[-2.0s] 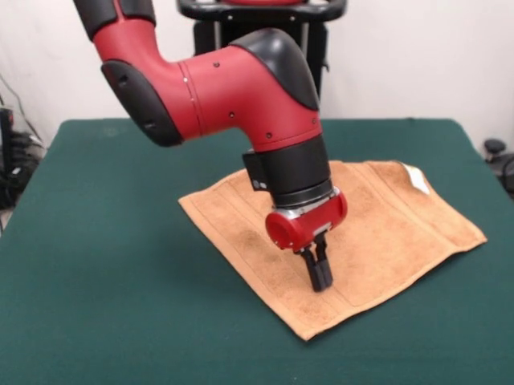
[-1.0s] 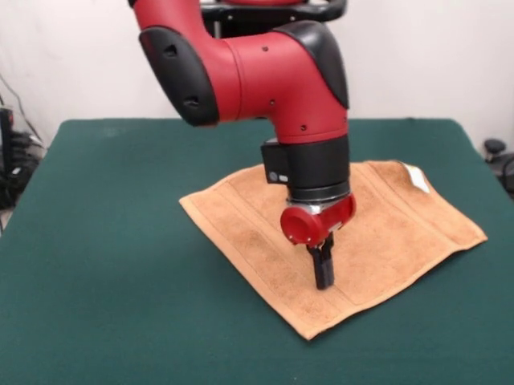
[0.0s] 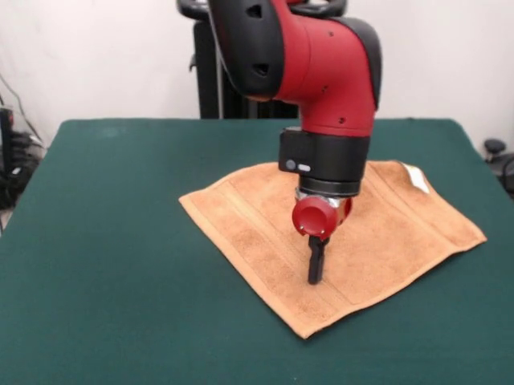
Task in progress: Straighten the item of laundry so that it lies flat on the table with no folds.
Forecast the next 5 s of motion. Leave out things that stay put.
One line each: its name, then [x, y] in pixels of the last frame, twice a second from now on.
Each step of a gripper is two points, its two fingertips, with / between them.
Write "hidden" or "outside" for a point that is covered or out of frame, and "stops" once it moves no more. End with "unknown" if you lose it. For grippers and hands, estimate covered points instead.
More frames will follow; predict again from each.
orange towel: [329, 233] [328, 233] [322, 255] [314, 282] [309, 294] [306, 296] [301, 295] stops
gripper: [317, 278]/[317, 278] [301, 282]/[301, 282] [282, 311]/[282, 311] [264, 351]/[264, 351] [256, 366]/[256, 366] [248, 370]/[248, 370] [232, 359]/[232, 359] [203, 329]/[203, 329] [209, 301]/[209, 301] [224, 289]/[224, 289] [209, 275]/[209, 275]

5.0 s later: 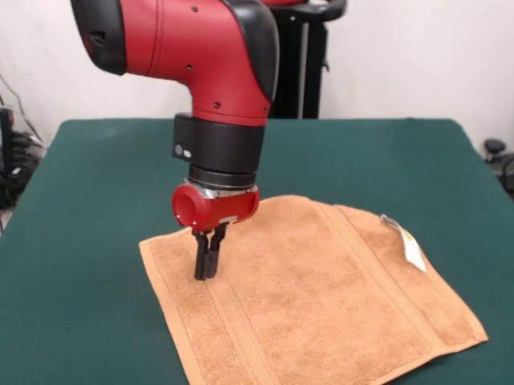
orange towel: [301, 295] [301, 295] [301, 295] [301, 295] [301, 294] [296, 287] [294, 284] [291, 281] [276, 267] [250, 241] [238, 230]
gripper: [209, 275]/[209, 275] [192, 262]/[192, 262] [188, 264]/[188, 264] [187, 265]/[187, 265] [189, 261]/[189, 261] [192, 241]/[192, 241] [194, 232]/[194, 232] [194, 230]/[194, 230] [193, 214]/[193, 214] [186, 183]/[186, 183] [162, 144]/[162, 144]

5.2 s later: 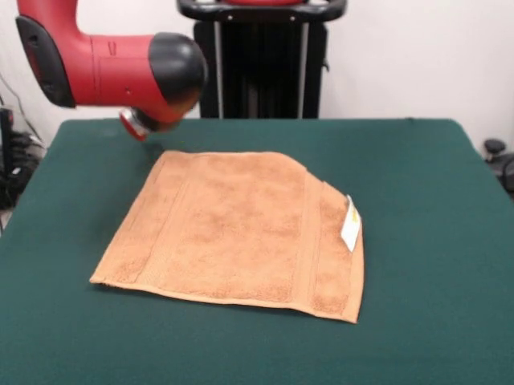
gripper: [146, 124]/[146, 124] [114, 77]/[114, 77] [134, 64]/[134, 64] [165, 73]/[165, 73] [195, 95]/[195, 95] [215, 139]/[215, 139] [250, 178]/[250, 178] [309, 218]/[309, 218] [348, 234]/[348, 234] [341, 217]/[341, 217] [311, 202]/[311, 202]

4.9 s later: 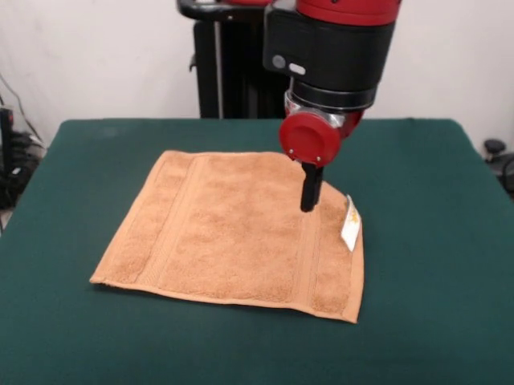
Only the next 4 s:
gripper: [319, 204]/[319, 204] [307, 197]/[307, 197] [311, 180]/[311, 180] [340, 186]/[340, 186] [354, 203]/[354, 203] [331, 216]/[331, 216] [339, 238]/[339, 238] [342, 241]/[342, 241] [343, 241]/[343, 241]

